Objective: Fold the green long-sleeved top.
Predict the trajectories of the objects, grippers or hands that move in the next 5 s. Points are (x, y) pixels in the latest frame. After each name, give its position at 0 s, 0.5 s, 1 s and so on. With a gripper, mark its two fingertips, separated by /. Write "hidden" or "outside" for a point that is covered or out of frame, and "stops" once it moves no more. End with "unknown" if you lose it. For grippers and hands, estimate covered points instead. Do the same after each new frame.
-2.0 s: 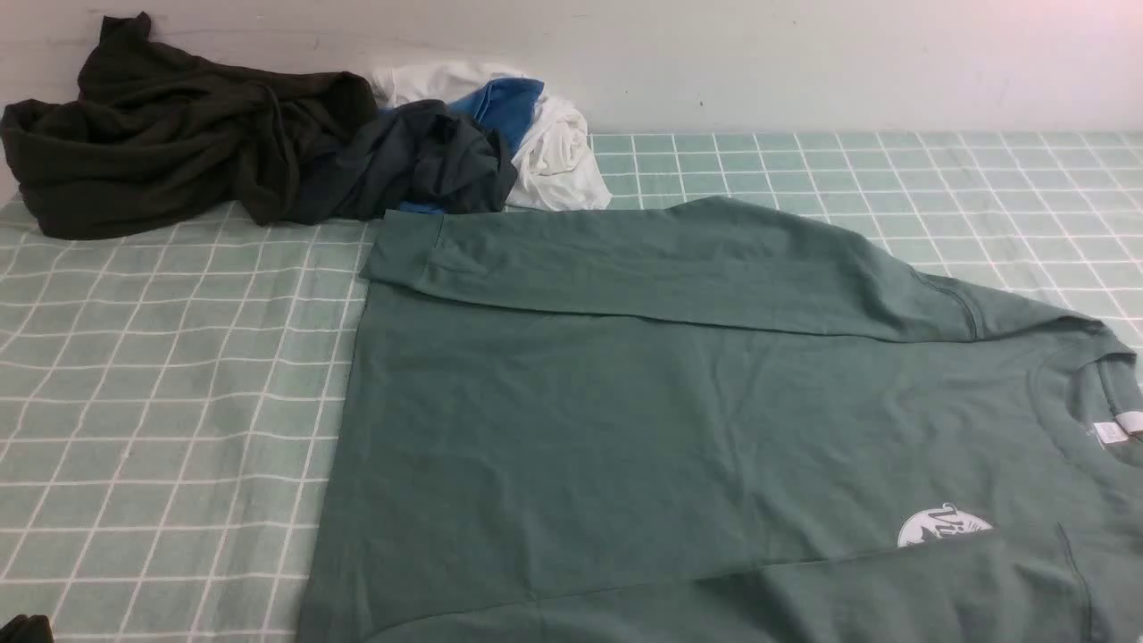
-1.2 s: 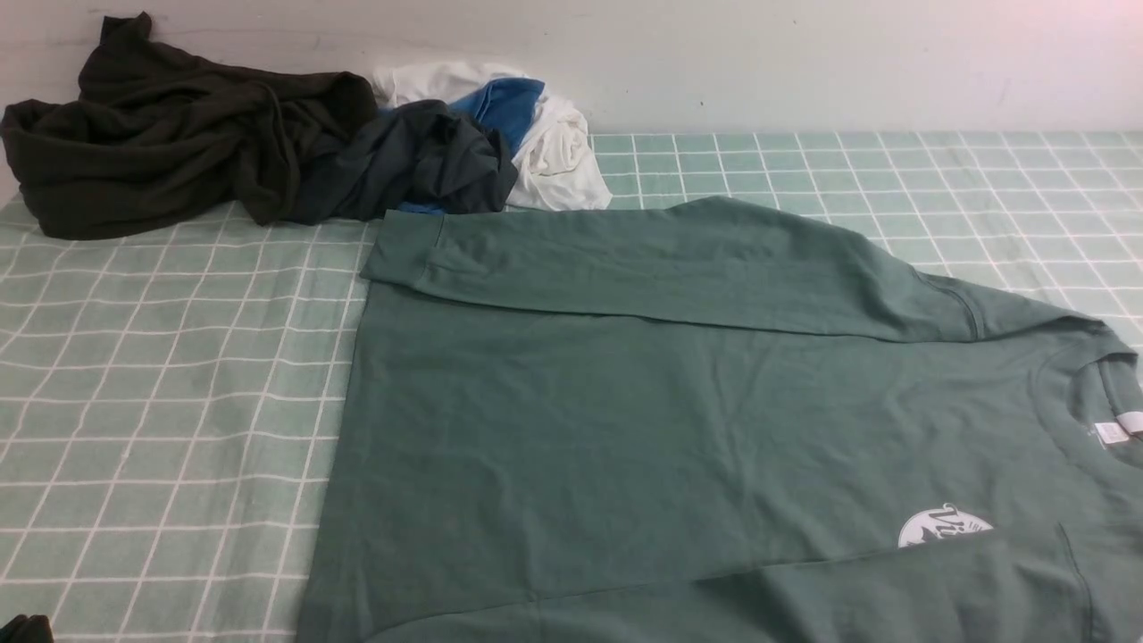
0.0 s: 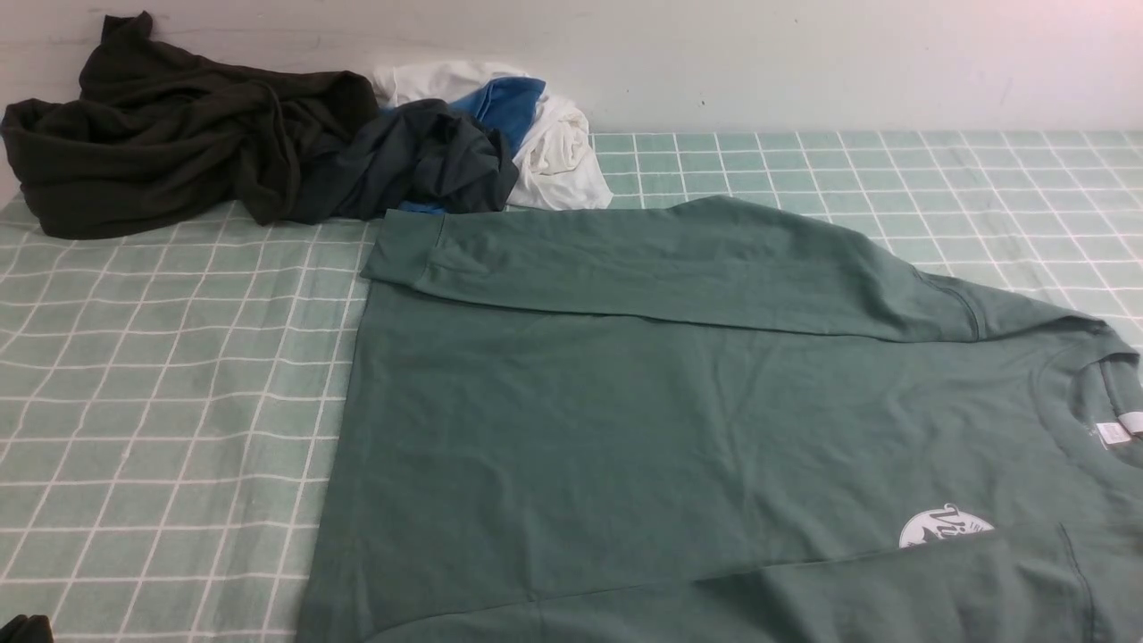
robot's left gripper: (43, 637)/(43, 637) (77, 639)/(77, 639) (143, 618)/(143, 618) (122, 561)/(122, 561) (113, 539)/(115, 541) (343, 623)/outside outside (434, 366)/(436, 370) (415, 308)/(418, 312) (408, 260)/(449, 288) (348, 258)/(400, 264)
robot's right gripper: outside outside outside outside (1089, 492)/(1089, 492) outside (1009, 626)/(1009, 626) (1037, 594)/(1037, 594) (1092, 575)/(1092, 575) (1088, 553)/(1088, 553) (1076, 512)/(1076, 512)

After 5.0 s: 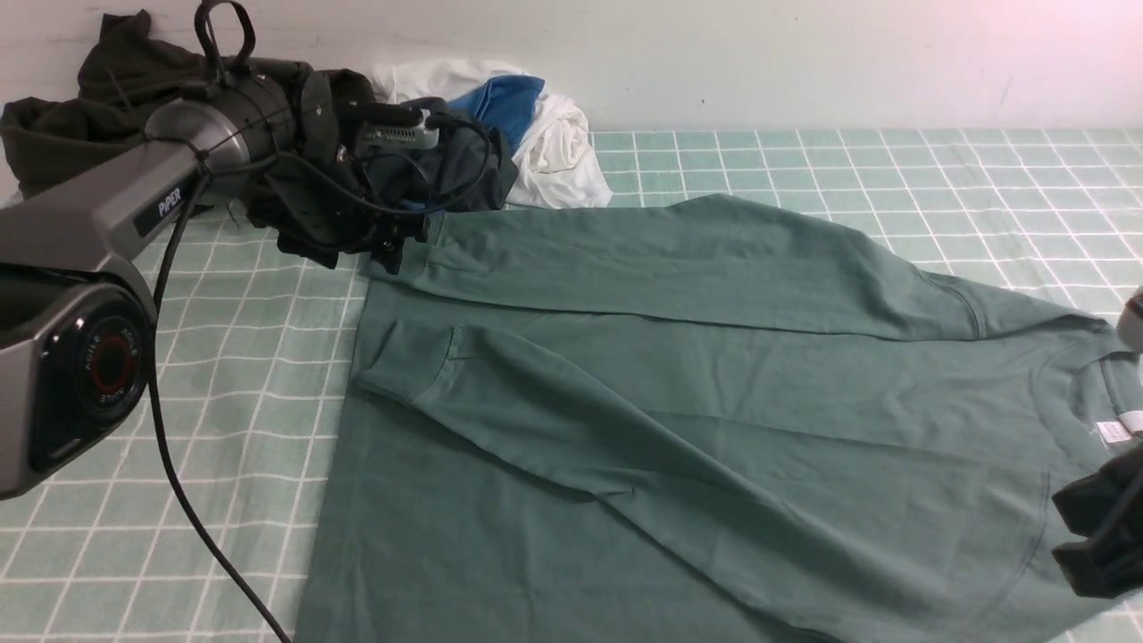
robot's left gripper: (348, 258)/(400, 264) (374, 267)/(403, 269) (396, 234)/(399, 234) (410, 160)/(414, 161) (381, 408)/(386, 409) (334, 566)/(361, 583) outside outside outside outside outside
robot's right gripper: (1076, 512)/(1076, 512) (1071, 502)/(1071, 502) (1069, 497)/(1069, 497) (1069, 516)/(1069, 516) outside outside outside outside outside outside (1050, 629)/(1050, 629)

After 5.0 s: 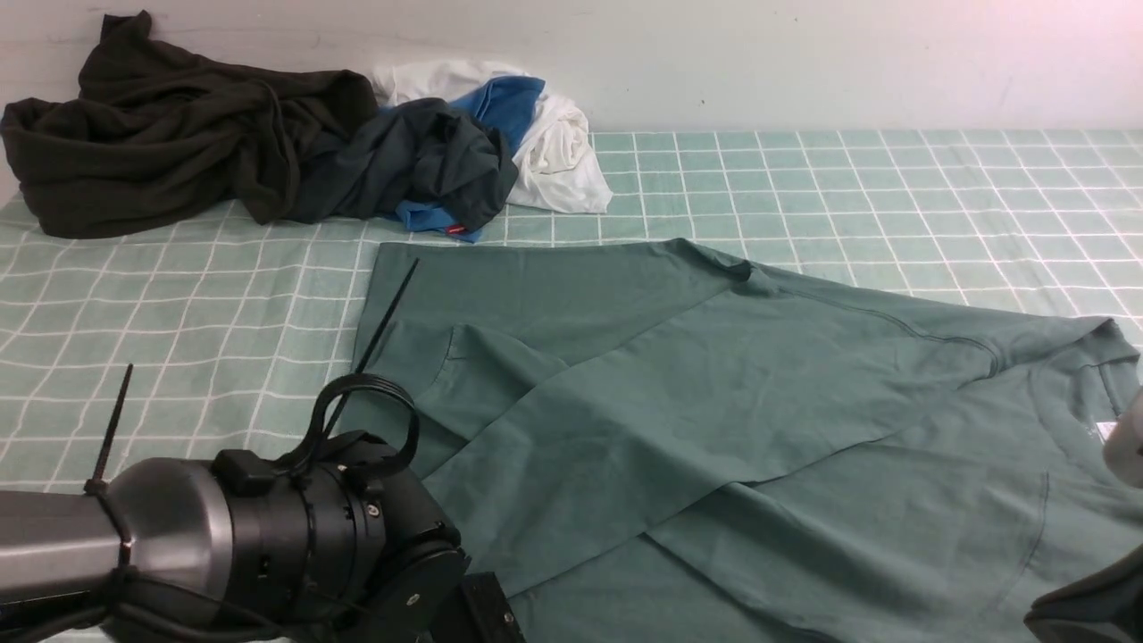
green long-sleeved top: (709, 463) (709, 463) (674, 499) (670, 504) (670, 504) (670, 504) (661, 485) (631, 403) (653, 371) (668, 374) (675, 376)
robot's left gripper: outside outside outside outside outside outside outside (272, 281)/(274, 284) (322, 253)/(325, 256) (291, 215)/(339, 243) (270, 232)/(283, 239)
robot's right gripper: (1050, 629)/(1050, 629) (1050, 630)/(1050, 630) outside outside outside outside (941, 609)/(941, 604) (871, 295)/(873, 292) (819, 284)/(823, 281) (755, 294)/(793, 277) (651, 321)/(688, 308)

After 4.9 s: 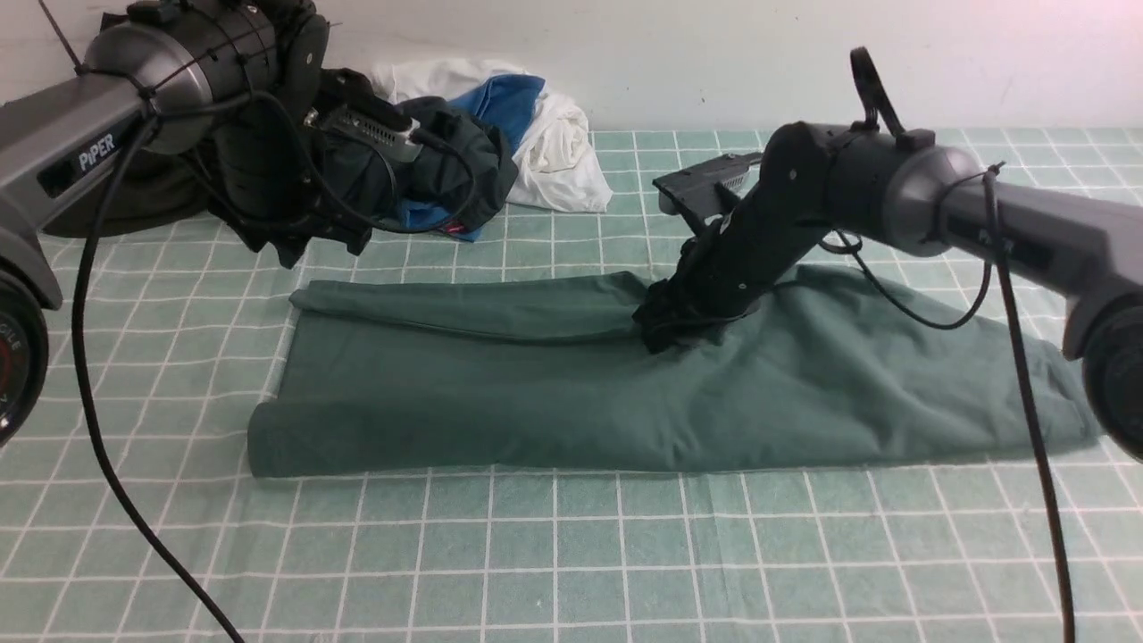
green long-sleeved top: (675, 377) (675, 372) (675, 372) (675, 372) (675, 372) (742, 360) (673, 349) (627, 366) (614, 375) stops
robot's left gripper: (267, 240)/(293, 253) (304, 261)/(304, 261) (322, 461)/(322, 461) (303, 478)/(303, 478) (303, 478)/(303, 478) (262, 374)/(262, 374) (46, 264)/(46, 264) (4, 479)/(4, 479) outside outside outside
robot's right gripper: (651, 347)/(686, 331) (745, 214)/(786, 208) (925, 313)/(971, 304) (1069, 375)/(1133, 376) (1038, 402)/(1092, 404) (1141, 320)/outside (857, 70)/(864, 67) (458, 289)/(472, 284) (574, 180)/(631, 150) (938, 245)/(939, 244) (1109, 346)/(1109, 346)

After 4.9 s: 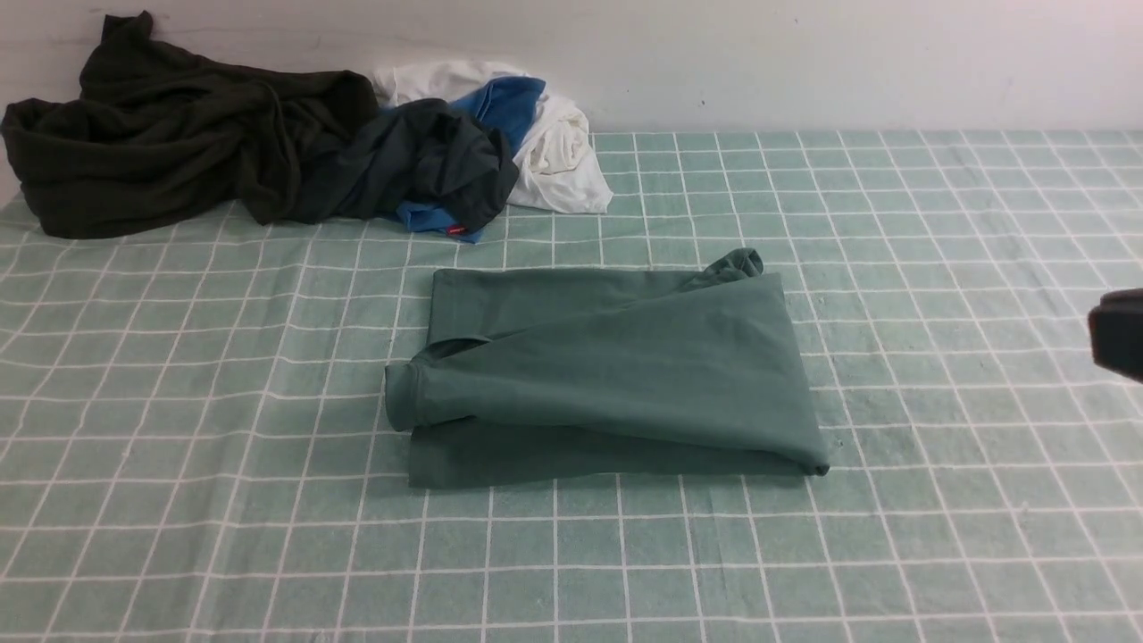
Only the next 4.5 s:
robot's left gripper: outside outside outside outside outside outside (4, 568)/(4, 568) (29, 635)/(30, 635) stops
robot's right gripper: (1101, 327)/(1102, 327) (1116, 345)/(1116, 345) outside outside outside stops

